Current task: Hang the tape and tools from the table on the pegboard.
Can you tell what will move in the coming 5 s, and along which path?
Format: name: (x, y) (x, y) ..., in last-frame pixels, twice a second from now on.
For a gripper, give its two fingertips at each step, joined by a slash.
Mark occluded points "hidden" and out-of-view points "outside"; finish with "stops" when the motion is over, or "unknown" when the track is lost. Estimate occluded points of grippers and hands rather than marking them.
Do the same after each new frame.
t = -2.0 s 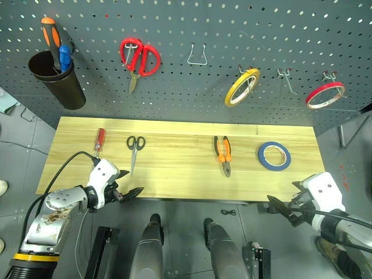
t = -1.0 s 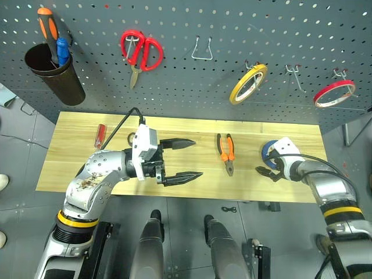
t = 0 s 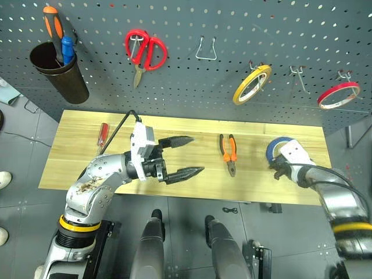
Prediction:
blue tape roll: (282, 152) (309, 108) (306, 91) (289, 93) (282, 87) (295, 87) (296, 89) (296, 90) hidden (295, 89) (299, 91)
orange-handled pliers: (229, 154) (226, 152) (227, 152) (227, 153) (227, 151) (227, 151) (226, 153) (219, 136) (207, 31) (211, 8) (214, 30)
left gripper: (194, 139)/(205, 168) (203, 116)/(216, 140) (212, 114)/(224, 138) (206, 110)/(219, 135) (170, 161)/(177, 187) (163, 162)/(172, 188) (159, 160)/(170, 185) (156, 139)/(170, 163) (145, 88)/(165, 108) (138, 72)/(161, 88) (137, 79)/(160, 94)
right gripper: (269, 166)/(274, 160) (282, 127)/(289, 121) (281, 109)/(289, 103) (262, 139)/(288, 121) (220, 153)/(239, 145) (219, 150)/(234, 143) (215, 144)/(229, 140) (204, 119)/(221, 114) (190, 21)/(219, 6) (196, 5)/(223, 1) (199, 29)/(229, 9)

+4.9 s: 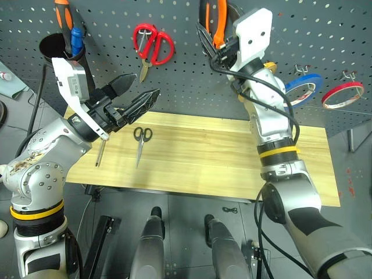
blue tape roll: (299, 91) (300, 91) (302, 91) (292, 91) (290, 90) (293, 90) (290, 89) hidden hidden hidden (295, 89)
black-handled scissors: (142, 142) (142, 142) (142, 142) (141, 142) (141, 142) (140, 142) (155, 119) (147, 72) (140, 61) (141, 67) (144, 57)
left gripper: (137, 74)/(160, 90) (137, 98)/(159, 112) (133, 120)/(155, 133) (127, 153)/(149, 155) (129, 156)/(150, 158) (135, 157)/(140, 157) (144, 138)/(149, 140) (135, 103)/(141, 106) (129, 94)/(135, 98) (126, 98)/(138, 104) (114, 102)/(143, 114)
right gripper: (196, 23)/(227, 3) (212, 55)/(240, 32) (226, 96)/(251, 71) (198, 167)/(206, 138) (188, 153)/(197, 125) (189, 149)/(199, 122) (209, 113)/(229, 80) (207, 95)/(229, 59) (203, 91)/(224, 55) (202, 91)/(223, 56) (196, 98)/(217, 64)

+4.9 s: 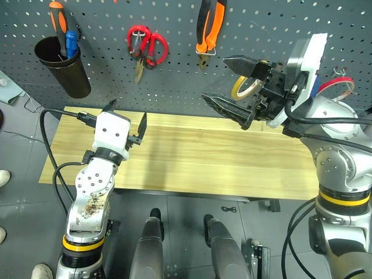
blue tape roll: (295, 89) (295, 89) (296, 89) (291, 89) (290, 89) (293, 90) (298, 91) (304, 93) (302, 93) (302, 93) (297, 92)
orange-handled pliers: (210, 30) (211, 30) (212, 30) (211, 30) (212, 30) (215, 30) (219, 31) stops
black-handled scissors: (144, 58) (144, 56) (145, 55) (144, 54) (147, 54) (149, 53) (151, 52) (152, 52) stops
red-handled screwdriver: hidden hidden (103, 136) (106, 133) (113, 125) hidden hidden hidden (61, 21) (64, 26) (62, 31)
left gripper: (116, 99)/(146, 112) (104, 116)/(130, 123) (92, 134)/(115, 135) (100, 138)/(108, 139) (108, 129)/(116, 132) (98, 101)/(107, 104) (77, 59)/(88, 62) (55, 17)/(68, 20) (64, 44)/(86, 50) (96, 100)/(115, 113) (120, 150)/(135, 168)
right gripper: (201, 95)/(222, 59) (178, 113)/(196, 81) (154, 132)/(170, 103) (150, 136)/(166, 109) (163, 130)/(179, 103) (163, 100)/(182, 79) (153, 55)/(177, 43) (143, 10)/(172, 7) (163, 42)/(189, 36) (198, 112)/(219, 97) (231, 173)/(245, 151)

